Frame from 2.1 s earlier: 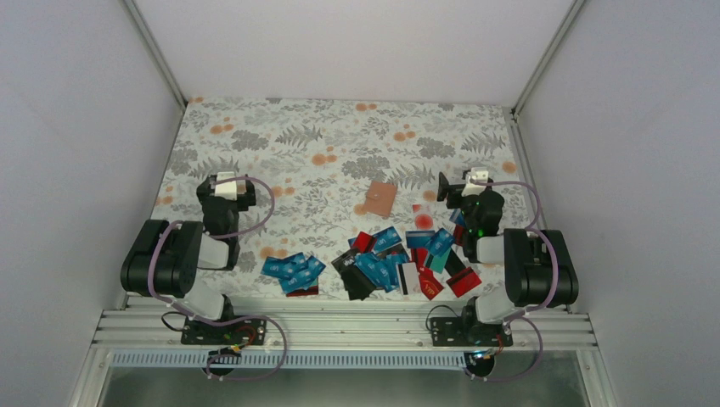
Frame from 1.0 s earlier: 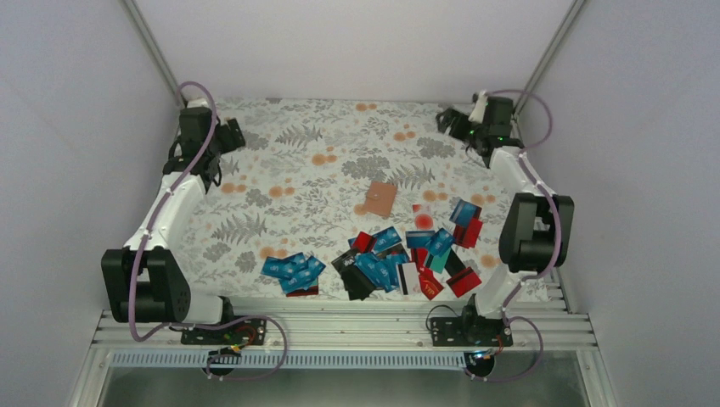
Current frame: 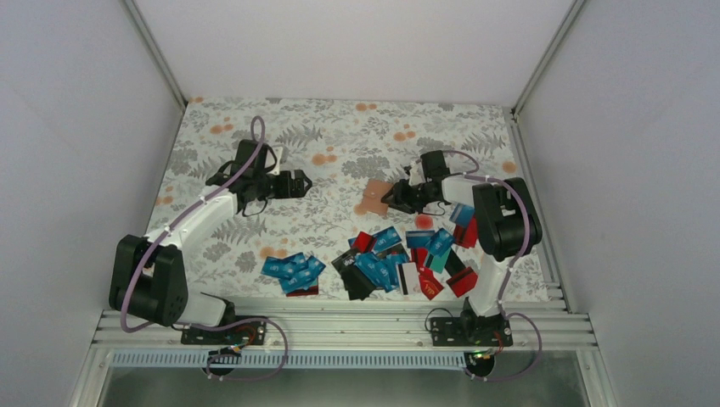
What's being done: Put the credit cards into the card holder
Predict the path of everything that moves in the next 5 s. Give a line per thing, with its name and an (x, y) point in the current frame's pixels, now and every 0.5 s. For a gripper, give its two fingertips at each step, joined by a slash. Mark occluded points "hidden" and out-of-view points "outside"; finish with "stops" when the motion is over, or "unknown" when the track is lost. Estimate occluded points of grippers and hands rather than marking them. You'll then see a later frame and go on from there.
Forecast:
tan leather card holder: (377, 197) (371, 192) (356, 174) (345, 169) (333, 167) (335, 171) (341, 175) (345, 175) (354, 167) stops
robot's left gripper: (283, 186)/(311, 183) (288, 177)/(316, 176) (307, 162)/(329, 166) (312, 163)/(323, 168) (320, 158)/(321, 158) (325, 164)/(325, 164) (331, 167)/(332, 167) (334, 167)/(335, 168) (306, 155)/(325, 158) (327, 168)/(350, 173) (326, 168)/(351, 172)
robot's right gripper: (382, 201)/(389, 206) (382, 198)/(383, 199) (364, 178)/(364, 179) (354, 178)/(354, 178) (343, 172)/(344, 171) (346, 186)/(353, 180) (351, 190)/(353, 184) (352, 189)/(353, 188) (359, 179)/(361, 178) (355, 181)/(357, 180) (354, 182)/(356, 182)

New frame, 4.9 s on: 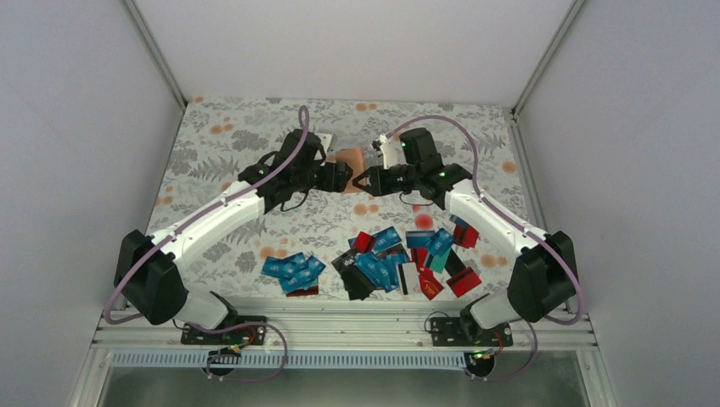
tan leather card holder: (350, 170) (352, 170) (353, 170) (352, 175) (350, 175) (349, 176) (344, 191) (341, 208) (340, 217) stops
robot's left gripper: (326, 167)/(351, 172) (325, 168)/(350, 172) (277, 177)/(301, 178) (296, 167)/(320, 170) (324, 178)/(340, 181) (332, 177)/(333, 177) (325, 196)/(326, 196) (326, 201)/(327, 201) (326, 201)/(327, 202) (312, 209)/(313, 209) (296, 222)/(297, 222)
robot's right gripper: (354, 182)/(356, 182) (355, 183)/(357, 182) (355, 183)/(357, 183) (354, 188)/(357, 188) (352, 187)/(355, 187) (352, 187)/(354, 187) (346, 207)/(357, 207) (346, 214)/(363, 214) (345, 210)/(361, 210) (342, 214)/(354, 215) (326, 212)/(337, 213)

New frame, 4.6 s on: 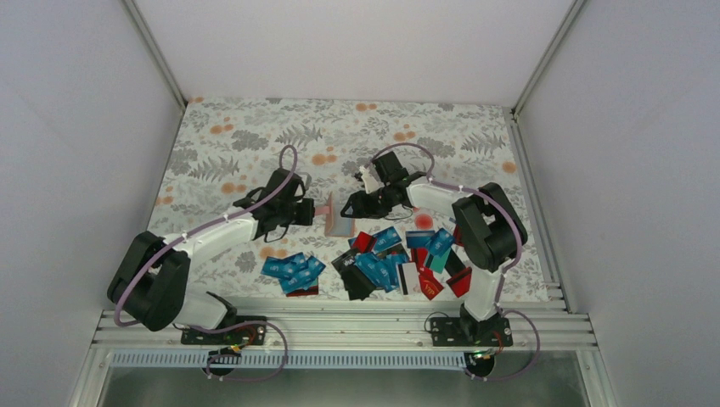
robot's left gripper: (312, 209)/(313, 210) (296, 222)/(297, 222) (290, 225)/(297, 224) (294, 192)/(315, 191) (304, 213)/(321, 213) (305, 218)/(319, 218) (306, 221)/(317, 221) (305, 223)/(312, 222) stops
robot's right gripper: (342, 214)/(354, 215) (326, 212)/(337, 213) (313, 217)/(327, 216) (313, 215)/(328, 214) (313, 215)/(329, 214) (318, 214)/(334, 212) (323, 209)/(339, 207) (327, 209)/(342, 208) (327, 210)/(342, 210) (334, 213)/(351, 213) (335, 217)/(353, 216)

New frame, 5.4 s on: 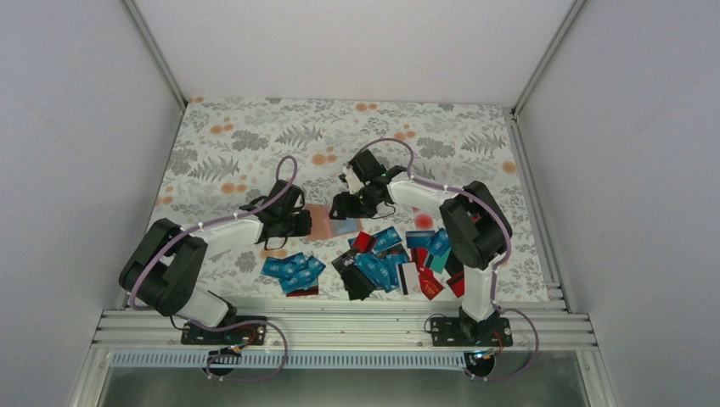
robot's left gripper: (308, 225)/(310, 225) (308, 225)/(310, 224) (309, 224)/(310, 224) (309, 224)/(311, 224) (308, 220)/(310, 220) (299, 218)/(310, 218) (282, 237)/(301, 235) (286, 241)/(307, 240) (327, 247)/(344, 251) (343, 258)/(358, 264) (345, 272)/(359, 279)
robot's right gripper: (330, 216)/(348, 215) (333, 215)/(351, 213) (327, 218)/(345, 216) (308, 220)/(323, 220) (306, 221)/(317, 222) (312, 218)/(321, 219) (316, 217)/(327, 217) (325, 210)/(338, 209) (347, 226)/(362, 225) (373, 268)/(388, 269) (377, 277)/(393, 279)

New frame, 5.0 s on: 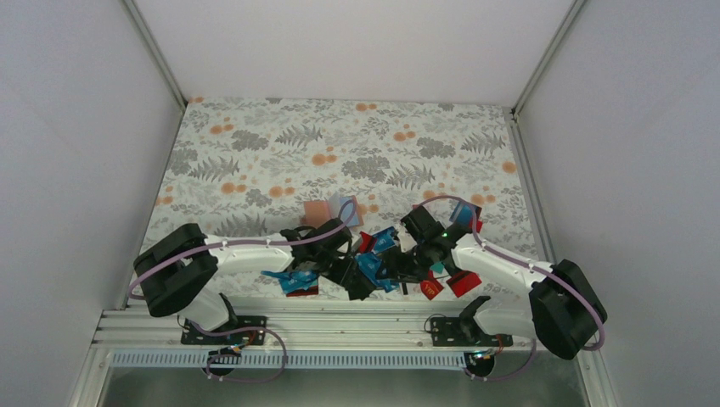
black credit card: (358, 282) (358, 282) (358, 282) (358, 282) (365, 288) (372, 291) (376, 292) (378, 292) (379, 292) (379, 290) (374, 281)
robot's left gripper: (345, 272)/(359, 279) (347, 278)/(362, 286) (348, 278)/(363, 286) (345, 272)/(362, 281) (351, 277)/(367, 286) (354, 279)/(370, 289) (359, 277)/(374, 287) stops
robot's right gripper: (377, 277)/(393, 279) (376, 284)/(392, 288) (373, 287)/(389, 292) (372, 286)/(388, 291) (372, 286)/(388, 292) (376, 303)/(393, 309) (368, 299)/(382, 309) (367, 298)/(378, 306) (372, 295)/(383, 302) (375, 290)/(383, 295) (376, 282)/(377, 283)

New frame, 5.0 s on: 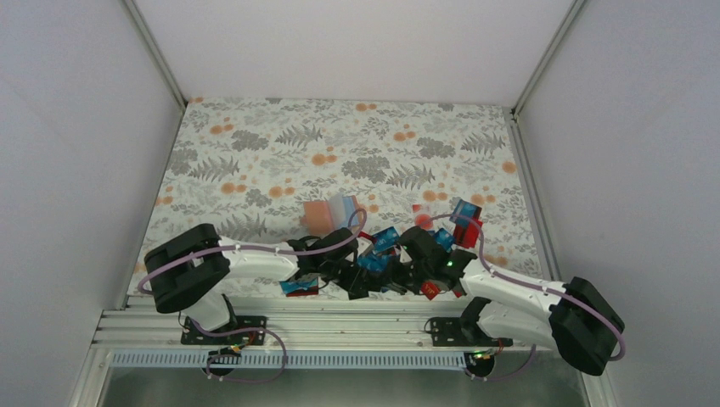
black credit card: (374, 281) (373, 228) (372, 156) (383, 112) (384, 106) (384, 109) (383, 113) (378, 122) (364, 177) (352, 194) (340, 202)
robot's left gripper: (359, 277)/(372, 285) (347, 224)/(365, 228) (344, 159)/(362, 156) (368, 130)/(378, 127) (373, 121)/(377, 119) (378, 121)/(381, 119) (380, 121)/(381, 120) (370, 131)/(370, 131) (360, 183)/(361, 183) (350, 195)/(350, 195) (337, 200)/(338, 200)
robot's right gripper: (376, 282)/(377, 282) (368, 229)/(369, 229) (382, 146)/(383, 147) (389, 119)/(389, 119) (390, 114)/(390, 115) (390, 117)/(390, 118) (389, 123)/(389, 123) (392, 139)/(398, 148) (395, 177)/(407, 186) (393, 182)/(405, 190) (391, 186)/(403, 194)

